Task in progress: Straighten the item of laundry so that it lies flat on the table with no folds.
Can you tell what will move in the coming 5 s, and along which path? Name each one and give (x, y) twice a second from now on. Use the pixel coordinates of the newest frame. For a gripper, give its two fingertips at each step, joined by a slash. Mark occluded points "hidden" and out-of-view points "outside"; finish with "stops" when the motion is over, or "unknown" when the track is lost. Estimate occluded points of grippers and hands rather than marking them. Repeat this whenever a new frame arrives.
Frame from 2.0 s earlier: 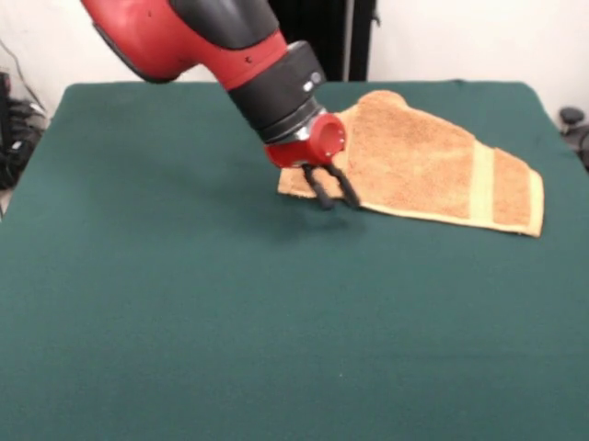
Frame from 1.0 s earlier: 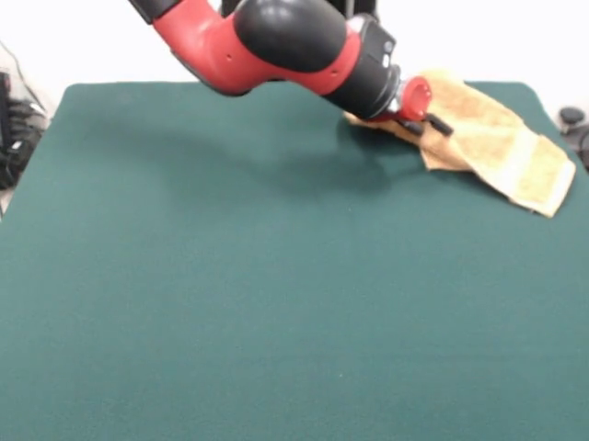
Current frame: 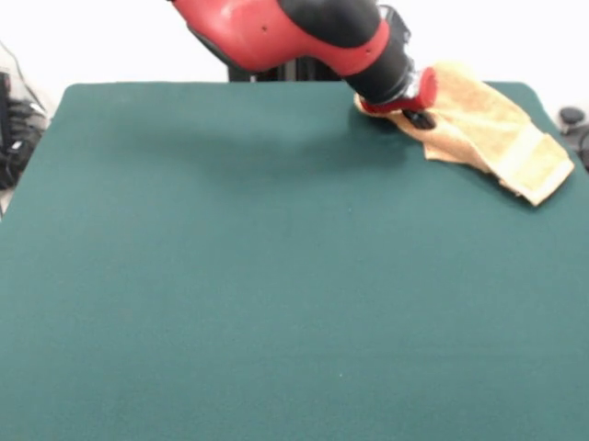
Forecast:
orange towel: (476, 130) (476, 130) (476, 130) (471, 130) (467, 131) (469, 131) (474, 127) (475, 117) (473, 124) (459, 134) (459, 134)
gripper: (437, 134)/(437, 134) (436, 133)/(436, 134) (435, 133)/(435, 133) (425, 134)/(422, 134) (426, 136)/(404, 137) (432, 132)/(411, 133) (478, 85)/(459, 91) (489, 55)/(469, 64) (471, 70)/(450, 78) (468, 83)/(447, 91) (463, 117)/(439, 126)

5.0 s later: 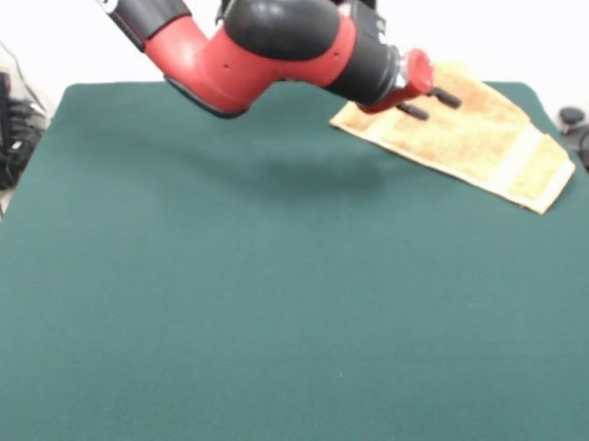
orange towel: (459, 134) (459, 134) (459, 134) (459, 134) (459, 135) (447, 148) (404, 189) (366, 197) stops
gripper: (464, 111)/(440, 119) (461, 158)/(435, 167) (464, 157)/(436, 169) (465, 159)/(436, 170) (464, 175)/(435, 170) (449, 191)/(420, 180) (344, 229)/(315, 212) (281, 226)/(252, 208) (252, 225)/(223, 206) (221, 249)/(188, 239) (264, 250)/(231, 249)

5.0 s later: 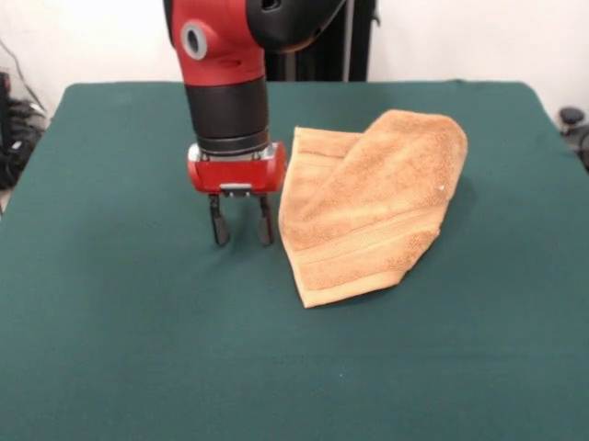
orange towel: (366, 198) (366, 198) (373, 196) (397, 193) (414, 191) (426, 190) (429, 189) (428, 189) (422, 187) (421, 187) (417, 187)
gripper: (263, 250)/(230, 250) (276, 244)/(244, 244) (318, 215)/(288, 219) (362, 190)/(335, 197) (383, 186)/(357, 193) (408, 175)/(391, 180) (400, 177)/(400, 177) (386, 178)/(386, 178) (384, 179)/(384, 179) (383, 179)/(383, 179) (375, 180)/(375, 180)

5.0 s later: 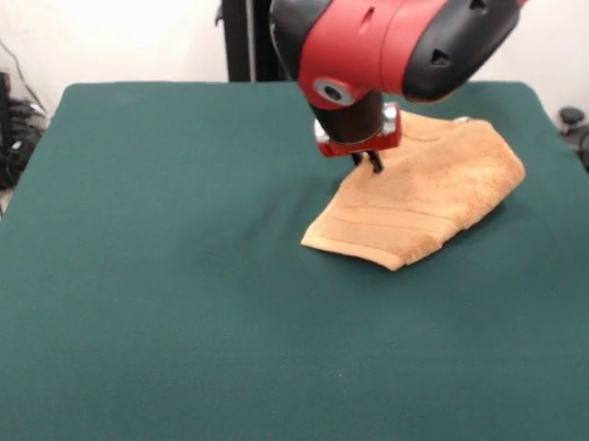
orange towel: (417, 187) (405, 187) (394, 187) (386, 186) (383, 186) (378, 185) (373, 184) (370, 184) (367, 184) (352, 187) (318, 194)
gripper: (377, 179)/(377, 179) (365, 180)/(365, 180) (353, 180)/(353, 180) (338, 182)/(338, 182) (335, 182)/(335, 182) (330, 182)/(330, 182) (321, 181)/(321, 181) (317, 181)/(317, 181) (312, 181)/(312, 181) (305, 182)/(305, 182) (249, 194)/(249, 194)

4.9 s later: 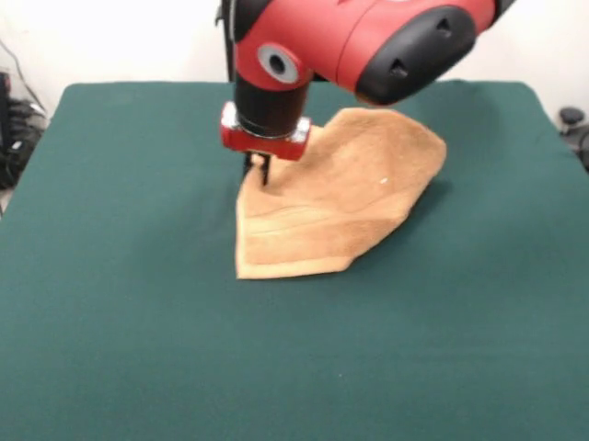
orange towel: (329, 191) (295, 201) (277, 201) (258, 200) (252, 200) (252, 198) (254, 193) (257, 188) (255, 188) (248, 199) (261, 213)
gripper: (271, 190)/(271, 190) (219, 200)/(219, 200) (205, 200)/(205, 200) (187, 195)/(187, 195) (178, 195)/(178, 195) (180, 195)/(180, 195) (185, 190)/(185, 190) (192, 181)/(192, 181) (190, 181)/(190, 181) (180, 188)/(180, 188) (168, 218)/(168, 218)

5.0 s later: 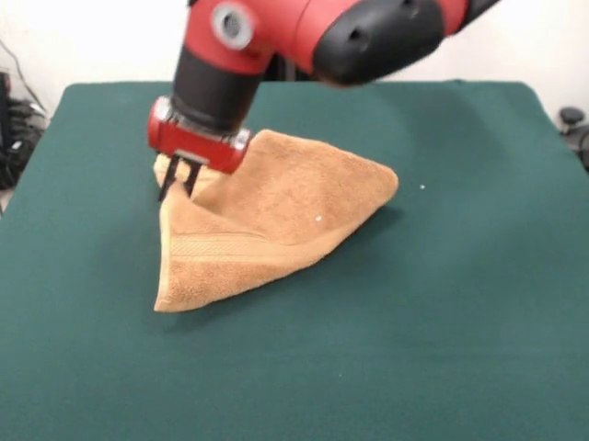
orange towel: (262, 214) (262, 208) (257, 202) (264, 202) (268, 201) (272, 199) (283, 188) (306, 167) (328, 138) (334, 109) (330, 93)
gripper: (175, 214)/(175, 214) (185, 183)/(185, 183) (175, 174)/(175, 174) (190, 171)/(190, 171) (202, 168)/(202, 168) (214, 166)/(214, 166) (263, 158)/(263, 158) (318, 131)/(318, 131) (356, 93)/(356, 93) (347, 44)/(347, 44) (319, 27)/(319, 27)

